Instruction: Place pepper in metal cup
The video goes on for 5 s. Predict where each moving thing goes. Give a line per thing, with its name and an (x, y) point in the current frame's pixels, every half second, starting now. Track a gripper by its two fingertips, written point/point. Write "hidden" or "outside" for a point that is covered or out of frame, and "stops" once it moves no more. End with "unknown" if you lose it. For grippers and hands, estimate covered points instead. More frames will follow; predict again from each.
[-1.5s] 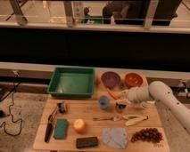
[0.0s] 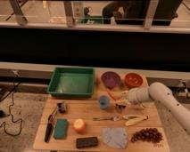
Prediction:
red chili pepper: (113, 96) (113, 95) (115, 93) (117, 93) (119, 95) (119, 98) (113, 102) (109, 103) (109, 100) (110, 97) (112, 95)
robot's right gripper: (117, 98)/(117, 97) (117, 97)/(117, 95) (119, 95)/(119, 94) (122, 94)/(122, 93) (124, 95)/(124, 94) (124, 99)/(124, 98) (121, 104)/(121, 103) (109, 104)/(109, 103) (107, 94)/(107, 93) (113, 92)/(113, 90) (117, 97)/(117, 96)

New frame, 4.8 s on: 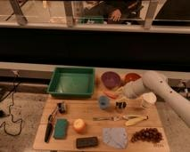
red chili pepper: (111, 95) (114, 96) (116, 97) (115, 100) (115, 103) (115, 101) (115, 100) (115, 100) (115, 100) (116, 99) (118, 96)
robot's right gripper: (116, 96)/(116, 95) (119, 96)/(119, 95) (122, 97)/(121, 96) (122, 101)/(121, 100) (119, 102)/(118, 101) (119, 101)/(119, 100) (120, 100)/(120, 99) (120, 102)/(119, 97) (121, 108)/(119, 92) stops

